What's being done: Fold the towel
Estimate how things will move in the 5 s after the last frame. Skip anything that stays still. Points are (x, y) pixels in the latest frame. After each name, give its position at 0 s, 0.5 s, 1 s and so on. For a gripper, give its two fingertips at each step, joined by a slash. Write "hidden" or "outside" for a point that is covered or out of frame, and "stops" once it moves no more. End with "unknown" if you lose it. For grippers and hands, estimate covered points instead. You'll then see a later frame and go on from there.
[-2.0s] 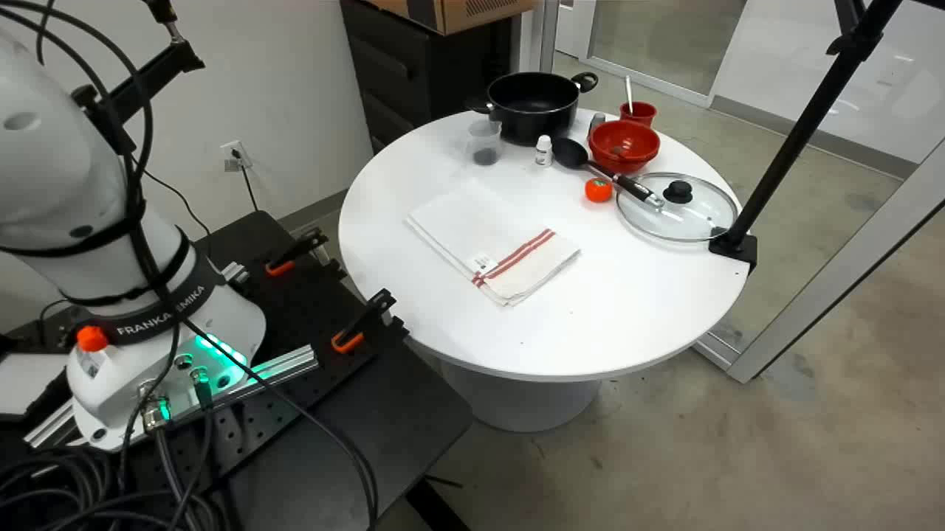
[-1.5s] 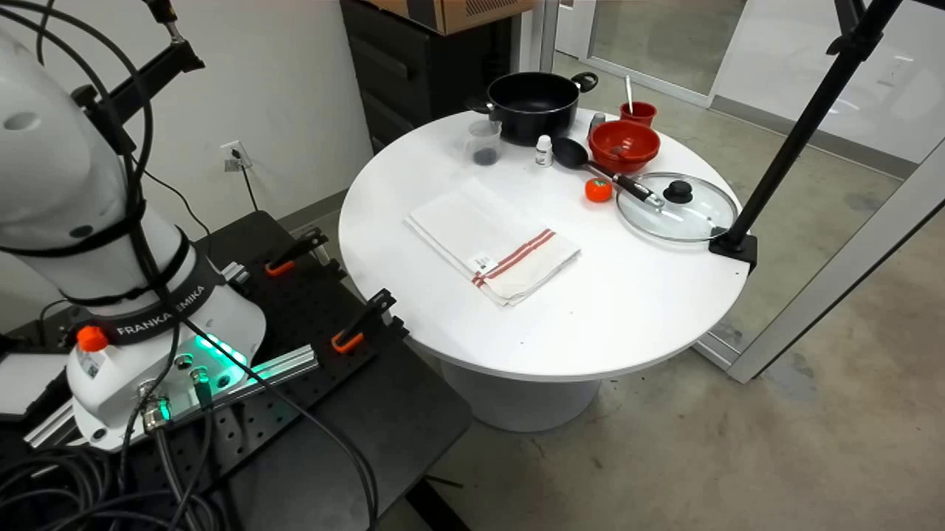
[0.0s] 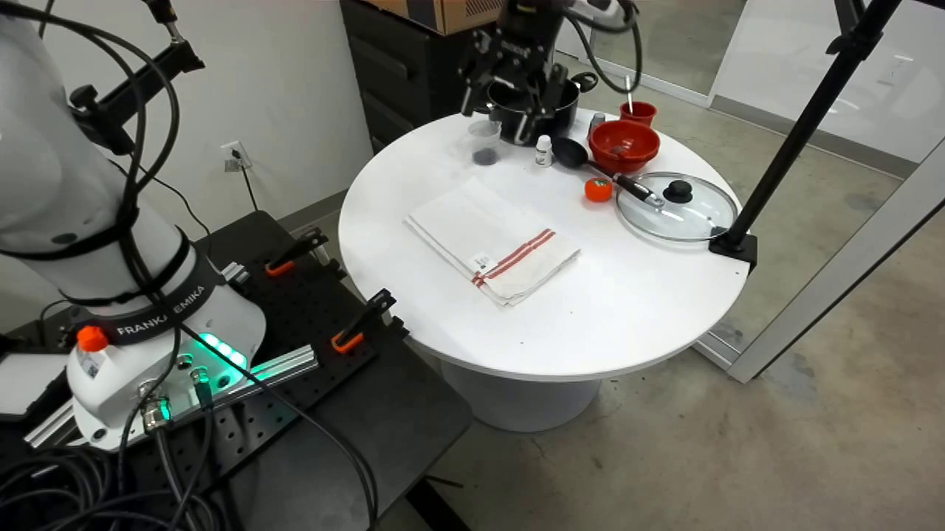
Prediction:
gripper: (518, 144)/(470, 120) (572, 234)/(524, 208) (568, 232)/(520, 206) (518, 249)/(473, 216) (546, 259)/(503, 226) (560, 271)/(518, 246) (563, 261)/(524, 238) (567, 252)/(529, 228) (574, 257)/(540, 228) (571, 272)/(539, 241) (559, 289)/(530, 257)

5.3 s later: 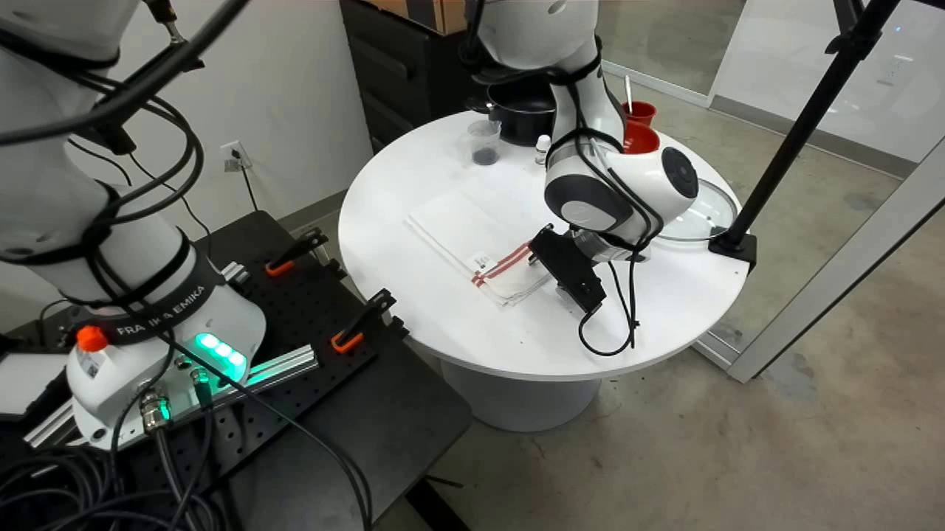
white towel with red stripes: (492, 242) (492, 242) (492, 242) (492, 242) (492, 242) (497, 244) (511, 247) (542, 256) (549, 256) (521, 239) (502, 229)
gripper: (554, 293)/(531, 266) (550, 296)/(521, 263) (549, 296)/(518, 264) (554, 289)/(521, 261) (540, 283)/(526, 272) (532, 276)/(529, 274) (562, 270)/(559, 267) (607, 277)/(604, 274) (607, 282)/(604, 279) (541, 251)/(538, 248) (519, 240)/(506, 231)

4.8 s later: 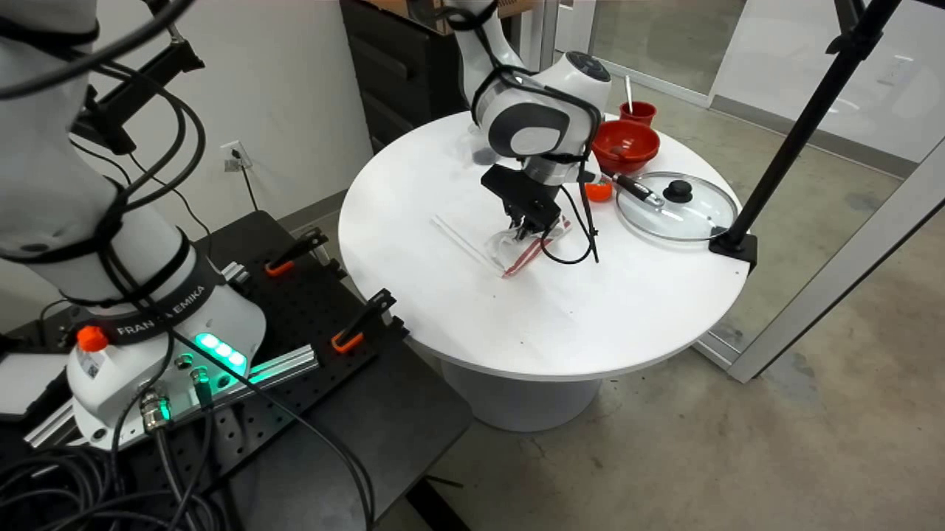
white towel with red stripes: (503, 229) (501, 229) (501, 229) (501, 229) (501, 229) (500, 228) (499, 226) (513, 222) (520, 223) stops
gripper: (519, 239)/(513, 236) (526, 243)/(502, 226) (537, 253)/(504, 227) (538, 267)/(505, 237) (527, 272)/(498, 243) (522, 259)/(511, 247) (521, 249)/(520, 247) (538, 241)/(537, 240) (573, 244)/(572, 243) (537, 233)/(536, 232) (488, 224)/(478, 219)

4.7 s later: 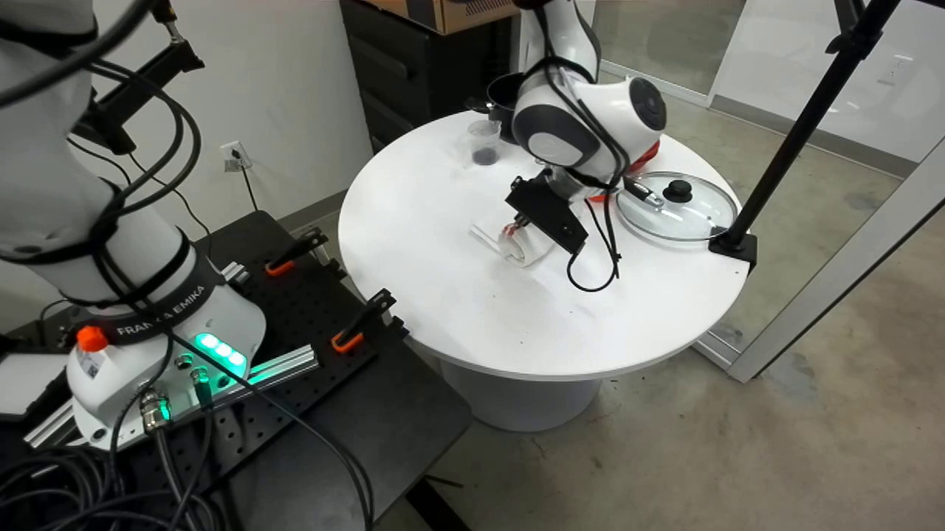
white towel with red stripes: (526, 226) (521, 225) (516, 223) (512, 223) (512, 223) (512, 223) (512, 223) (512, 223) (522, 224) (545, 229) (568, 233)
gripper: (517, 225)/(516, 224) (484, 229)/(467, 221) (497, 238)/(460, 221) (508, 227)/(471, 202) (515, 240)/(486, 204) (522, 249)/(498, 212) (520, 258)/(496, 221) (517, 266)/(493, 232) (503, 262)/(493, 247) (506, 256)/(504, 252) (555, 264)/(552, 260)

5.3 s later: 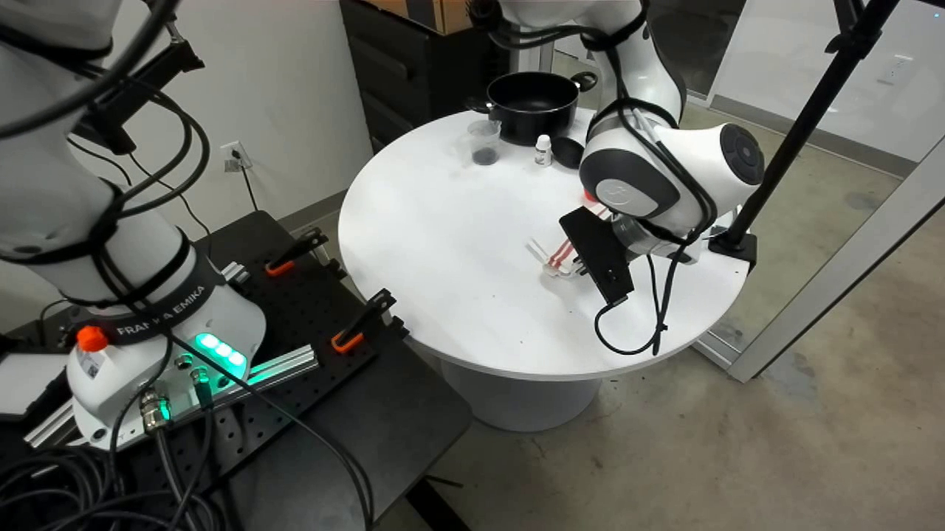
white towel with red stripes: (583, 239) (575, 221) (548, 204) (545, 219) (549, 233) (529, 221) (536, 204) (548, 218) stops
gripper: (577, 273)/(574, 269) (560, 244)/(556, 241) (524, 203)/(521, 201) (531, 237)/(527, 235) (556, 244)/(551, 243) (532, 226)/(527, 227) (548, 154)/(533, 162) (541, 129)/(505, 154) (517, 194)/(474, 210) (511, 216)/(463, 213) (540, 223)/(496, 204)

